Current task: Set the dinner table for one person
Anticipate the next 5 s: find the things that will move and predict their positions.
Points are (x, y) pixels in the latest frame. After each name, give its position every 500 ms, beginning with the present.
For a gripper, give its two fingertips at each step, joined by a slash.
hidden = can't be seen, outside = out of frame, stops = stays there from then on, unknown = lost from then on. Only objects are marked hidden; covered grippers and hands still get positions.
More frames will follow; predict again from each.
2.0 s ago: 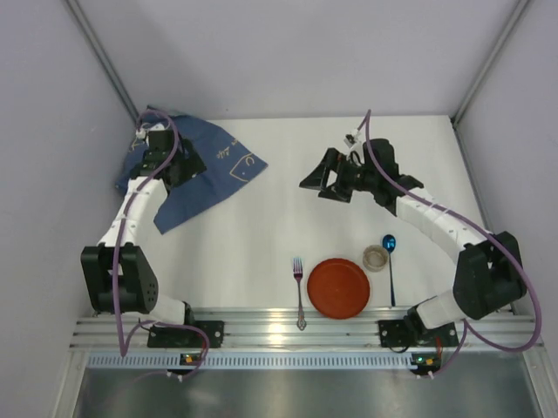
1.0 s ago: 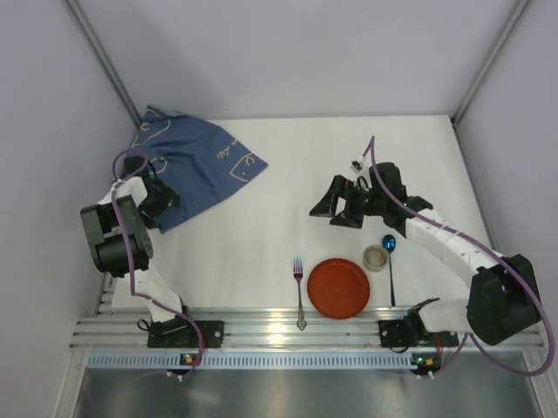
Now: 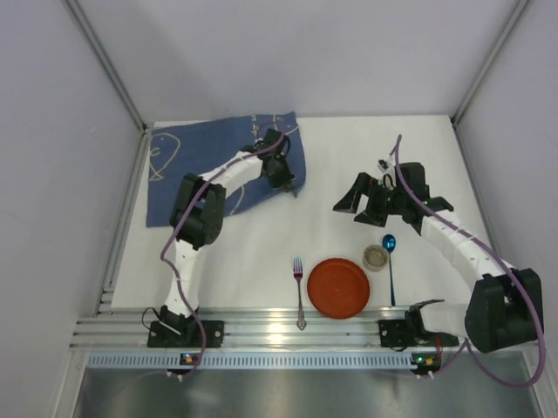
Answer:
blue cloth placemat: (222, 166) (267, 188) (293, 202) (293, 202) (293, 202) (293, 202) (292, 196) (289, 193) (285, 199) stops
robot's left gripper: (293, 189)/(293, 189) (344, 205)/(344, 205) (354, 241)/(368, 240) (338, 218)/(367, 217) (277, 233)/(307, 231) (241, 218)/(267, 209) (237, 215)/(260, 204) (234, 210)/(256, 199) (229, 220)/(252, 210) (244, 190)/(269, 185) (272, 274)/(299, 281)
robot's right gripper: (335, 208)/(355, 218) (352, 218)/(373, 229) (354, 222)/(376, 234) (353, 217)/(373, 229) (351, 222)/(352, 223) (354, 209)/(354, 209) (350, 195)/(350, 195) (351, 194)/(351, 194) (350, 190)/(350, 190) (356, 167)/(375, 178) (364, 215)/(386, 225)

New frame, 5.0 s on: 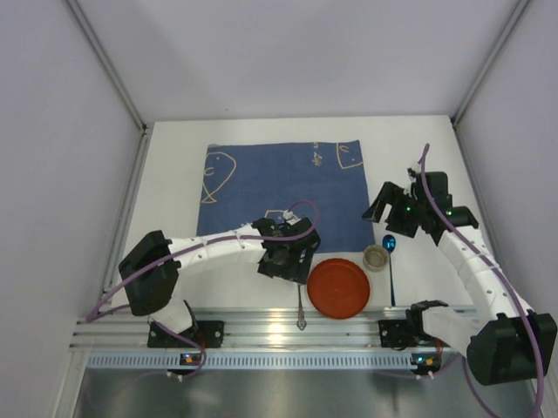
iridescent metal fork: (299, 293) (299, 293) (299, 293) (273, 236) (233, 204) (225, 205) stops
red round plate: (338, 288) (340, 288) (341, 287) (341, 287) (341, 287) (341, 287) (341, 287) (340, 286) (335, 272) (320, 229) (290, 187)
robot's left gripper: (273, 276)/(300, 282) (284, 291)/(307, 296) (299, 294)/(300, 294) (273, 235)/(273, 235) (232, 205)/(232, 205) (216, 202)/(236, 202) (233, 198)/(255, 197) (231, 202)/(253, 200) (230, 201)/(252, 199) (231, 179)/(254, 177) (219, 179)/(248, 175)
robot's right gripper: (364, 216)/(386, 226) (365, 223)/(388, 231) (366, 226)/(389, 233) (365, 221)/(388, 229) (365, 224)/(387, 233) (358, 247)/(380, 256) (355, 270)/(378, 279) (364, 285)/(373, 288) (368, 289)/(368, 289) (352, 226)/(352, 226) (313, 183)/(313, 183)

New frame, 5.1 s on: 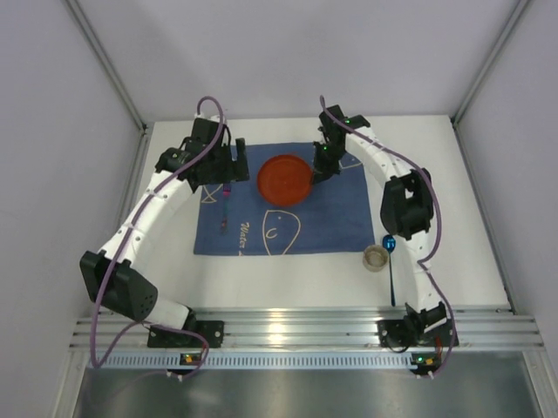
red round plate: (285, 180) (282, 199) stops
small beige cup: (376, 258) (376, 258) (376, 258) (376, 258) (372, 245) (368, 211) (338, 160) (333, 163) stops
robot's left gripper: (216, 179)/(246, 175) (214, 186)/(244, 183) (256, 196)/(284, 198) (279, 197)/(306, 199) (272, 203)/(299, 205) (270, 194)/(298, 198) (260, 193)/(288, 196) (257, 201)/(285, 203) (272, 201)/(299, 203) (280, 200)/(306, 201) (267, 207)/(294, 208)
robot's right gripper: (311, 185)/(311, 185) (299, 205)/(317, 208) (362, 205)/(386, 211) (373, 261)/(393, 268) (383, 260)/(385, 261) (380, 209)/(380, 210) (344, 167)/(344, 168) (336, 166)/(350, 173) (385, 207)/(399, 214) (386, 255)/(397, 260) (392, 257)/(392, 257)

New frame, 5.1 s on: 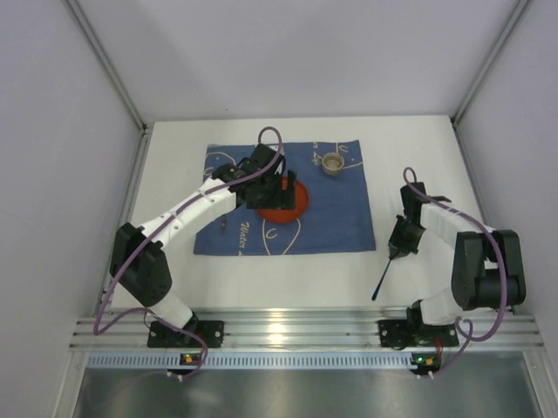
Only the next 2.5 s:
blue metal spoon: (388, 266) (377, 211) (331, 208) stops
robot's left gripper: (267, 207)/(294, 207) (267, 196)/(295, 197) (252, 200)/(281, 200) (242, 203)/(271, 202) (223, 182)/(253, 179) (185, 205)/(215, 206)
robot's right gripper: (392, 257)/(392, 257) (382, 198)/(382, 198) (329, 204)/(329, 204) (324, 195)/(334, 195) (324, 181)/(339, 181) (342, 219)/(365, 208)

